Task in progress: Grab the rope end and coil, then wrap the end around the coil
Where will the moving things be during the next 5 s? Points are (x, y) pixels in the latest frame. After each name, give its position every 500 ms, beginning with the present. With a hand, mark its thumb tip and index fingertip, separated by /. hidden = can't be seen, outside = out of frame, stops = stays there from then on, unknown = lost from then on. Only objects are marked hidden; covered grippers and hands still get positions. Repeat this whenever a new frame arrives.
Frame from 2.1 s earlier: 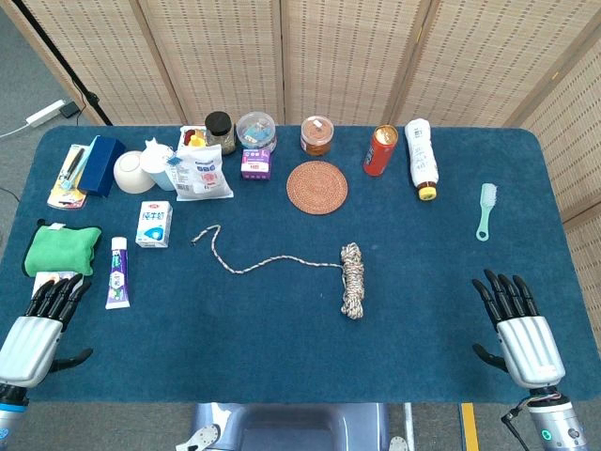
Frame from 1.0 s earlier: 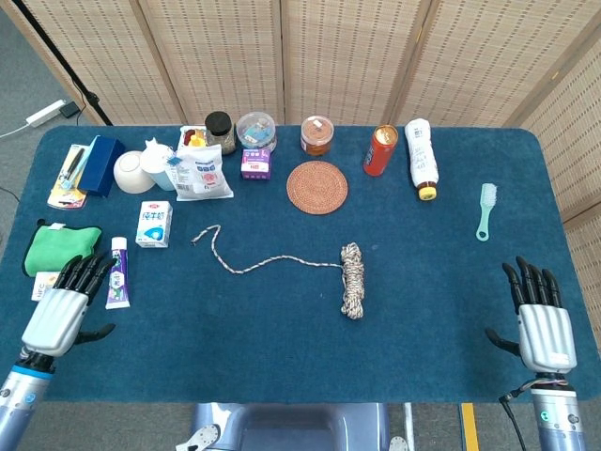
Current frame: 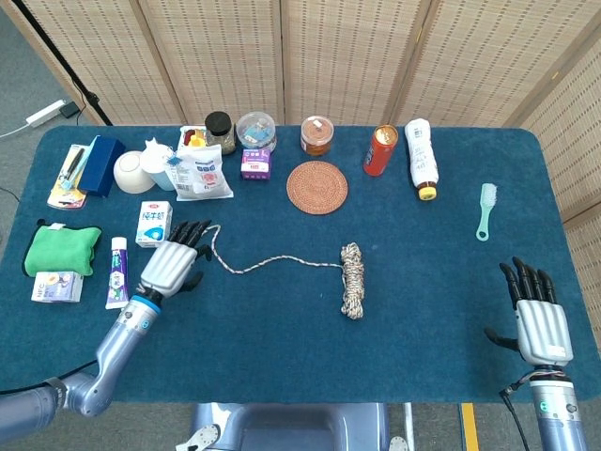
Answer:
left robot hand: (202, 272)/(210, 257) (220, 269)/(225, 259) (225, 271)/(230, 263) (228, 273)/(232, 265) (231, 273)/(234, 267) (231, 273)/(234, 268) (229, 270)/(232, 265) (224, 261)/(227, 256) (224, 262)/(226, 256) (232, 270)/(236, 265) (239, 275)/(243, 271)
right robot hand: (485, 329)/(501, 264) (487, 330)/(503, 263) (488, 330)/(505, 264) (488, 330)/(506, 264) (488, 331)/(505, 264) (488, 331)/(505, 265) (487, 332)/(504, 266) (474, 336)/(483, 269) (425, 317)/(404, 255) (384, 310)/(341, 263) (366, 299)/(320, 260)

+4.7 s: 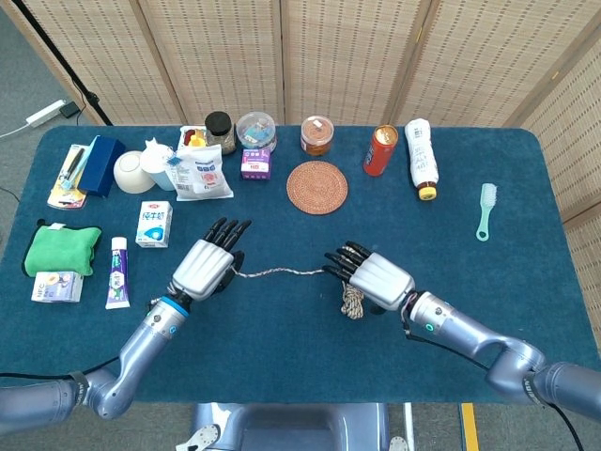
coiled speckled rope: (331, 274) (332, 275) (332, 276) (327, 281) (323, 288) (321, 275) (320, 261) (320, 250) (318, 257) (315, 271) (306, 292)
left robot hand: (235, 272)/(239, 267) (242, 278)/(246, 273) (242, 277)/(246, 272) (241, 274)/(244, 269) (245, 271)/(249, 265) (253, 276)/(257, 271) (261, 281)/(265, 277) (274, 286)/(279, 280) (287, 270)/(291, 264) (297, 251)/(302, 244) (297, 232)/(302, 226)
right robot hand: (372, 310)/(323, 268) (362, 291)/(318, 256) (356, 288)/(324, 262) (357, 287)/(335, 267) (351, 299)/(332, 281) (347, 286)/(334, 266) (343, 273)/(337, 251) (340, 262)/(338, 239) (337, 271)/(333, 247) (332, 285)/(327, 263) (322, 309)/(314, 285)

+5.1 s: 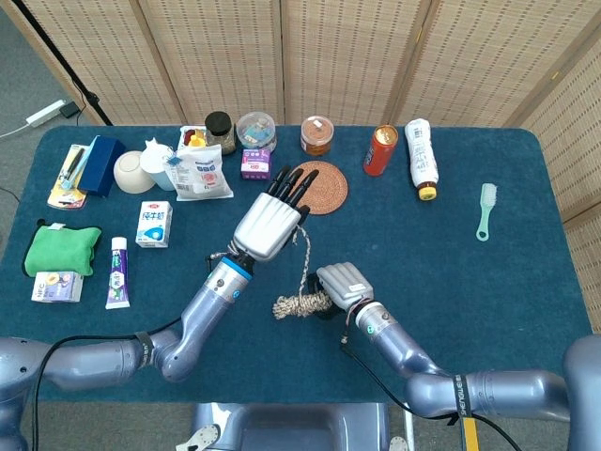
coiled speckled rope: (304, 297) (295, 288) (297, 268) (315, 236) (326, 229) (325, 239) (318, 252) (310, 263) (308, 264) (308, 266) (318, 253)
left robot hand: (297, 228)/(301, 223) (289, 235)/(293, 230) (281, 243)/(285, 237) (275, 254)/(280, 247) (278, 256)/(283, 250) (298, 250)/(302, 244) (307, 241)/(312, 235) (304, 235)/(309, 229) (301, 234)/(306, 227) (300, 235)/(322, 202) (283, 239)/(312, 186)
right robot hand: (319, 314)/(311, 290) (306, 306)/(302, 282) (304, 285)/(305, 261) (319, 251)/(326, 229) (334, 244)/(344, 222) (339, 258)/(341, 233) (333, 275)/(330, 251) (327, 286)/(320, 263) (324, 288)/(318, 263) (324, 290)/(317, 265) (334, 278)/(329, 253)

